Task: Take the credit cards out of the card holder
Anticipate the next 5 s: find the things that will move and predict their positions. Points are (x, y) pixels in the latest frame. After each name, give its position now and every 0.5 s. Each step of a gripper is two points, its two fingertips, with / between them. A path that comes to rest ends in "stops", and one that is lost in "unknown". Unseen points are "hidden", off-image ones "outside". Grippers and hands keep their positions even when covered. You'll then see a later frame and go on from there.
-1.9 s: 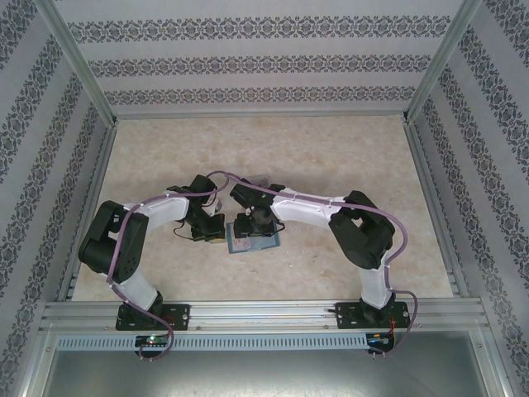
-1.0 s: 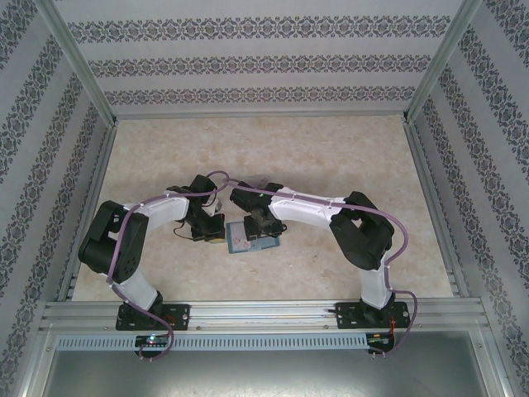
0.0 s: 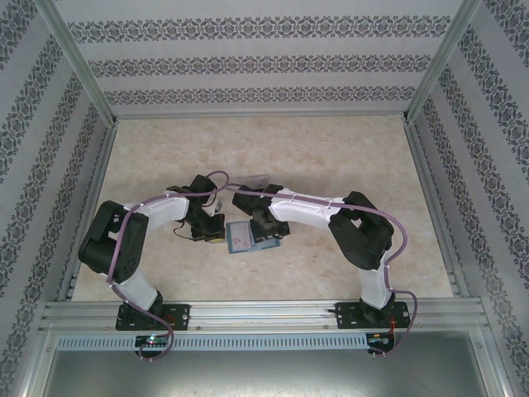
robot's left gripper: (223, 239)/(223, 239) (223, 239)/(223, 239) (224, 234)/(225, 234) (233, 231)/(233, 231) (234, 235)/(234, 235) (235, 236)/(235, 236) (250, 235)/(250, 235) (258, 233)/(258, 233) (259, 234)/(259, 234) (251, 227)/(251, 227) (238, 234)/(238, 234)
robot's right gripper: (261, 239)/(277, 235) (264, 240)/(279, 236) (264, 241)/(277, 237) (264, 238)/(277, 235) (262, 237)/(274, 235) (262, 234)/(269, 233) (267, 233)/(270, 232) (269, 234)/(273, 233) (263, 236)/(265, 236) (258, 235)/(260, 235) (250, 234)/(253, 234)

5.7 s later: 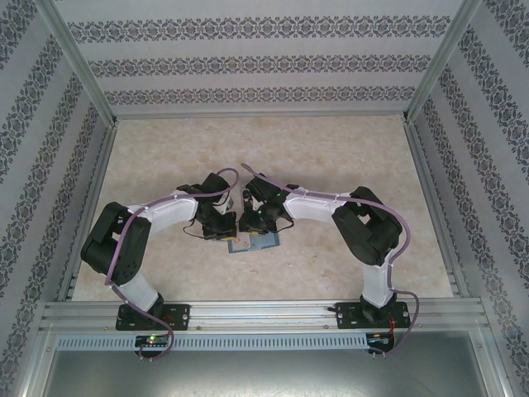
white floral credit card: (241, 236) (243, 235) (245, 235) (246, 234) (246, 234) (246, 234) (246, 234) (246, 234) (248, 234) stops
robot's right gripper: (240, 232)/(247, 233) (241, 232)/(249, 233) (242, 231)/(251, 232) (242, 231)/(252, 232) (242, 232)/(252, 233) (243, 231)/(253, 232) (245, 232)/(254, 233) (243, 233)/(252, 234) (246, 232)/(251, 234) (249, 231)/(250, 232) (255, 231)/(256, 231)

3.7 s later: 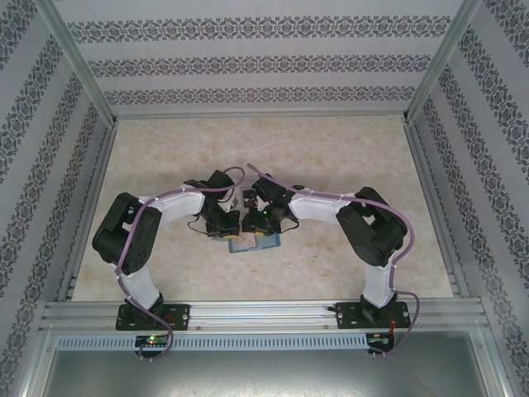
white floral credit card: (246, 234) (248, 234) (250, 233) (252, 233) (253, 233) (253, 233) (252, 233) (253, 233) (259, 229) (263, 223) (261, 209)
robot's right gripper: (243, 233)/(251, 234) (248, 232)/(251, 233) (249, 231)/(250, 231) (258, 229)/(259, 229) (261, 228)/(261, 228) (255, 230)/(258, 230) (253, 232)/(256, 232) (255, 232)/(256, 232) (259, 225)/(260, 225) (258, 219)/(259, 219) (263, 215)/(263, 214)

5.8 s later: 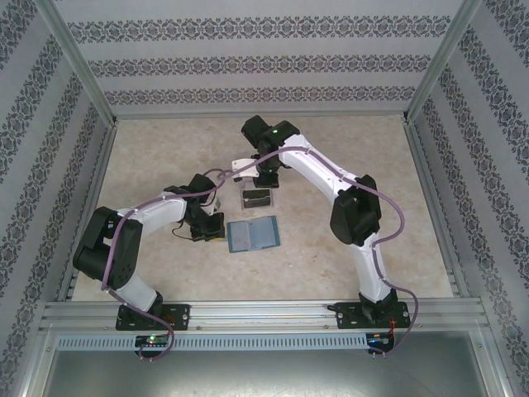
robot's right gripper: (257, 185)/(257, 184) (257, 180)/(257, 180) (254, 178)/(254, 177) (255, 181)/(254, 178) (252, 178)/(252, 173) (246, 174)/(247, 173) (248, 193)/(249, 193) (247, 204)/(247, 204) (236, 219)/(236, 219) (232, 229)/(232, 229) (230, 234)/(233, 234)

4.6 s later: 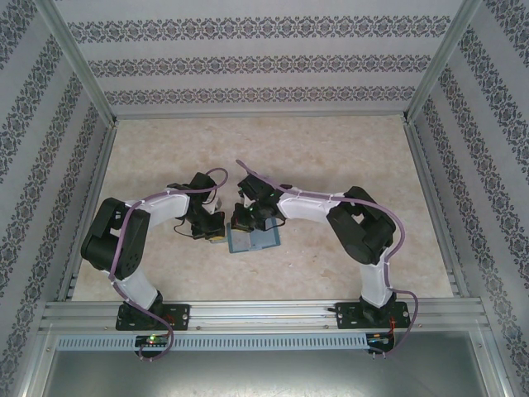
robot's left gripper: (223, 237)/(223, 237) (223, 237)/(223, 237) (223, 237)/(223, 237) (223, 237)/(223, 237) (223, 237)/(223, 237) (223, 237)/(223, 237) (223, 237)/(223, 237) (224, 236)/(224, 236) (231, 234)/(231, 234) (235, 236)/(235, 236) (235, 238)/(235, 238)
robot's right gripper: (231, 230)/(232, 230) (230, 234)/(233, 235) (229, 234)/(239, 236) (234, 234)/(249, 235) (245, 236)/(263, 234) (254, 236)/(273, 233) (259, 238)/(278, 234) (259, 239)/(278, 234) stops

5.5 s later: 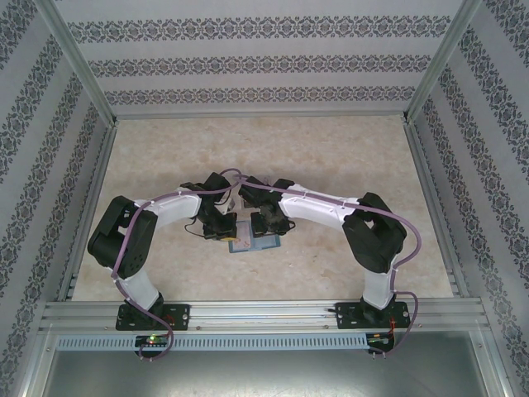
robot's right gripper: (258, 235)/(271, 234) (246, 233)/(251, 233) (242, 234)/(246, 234) stops

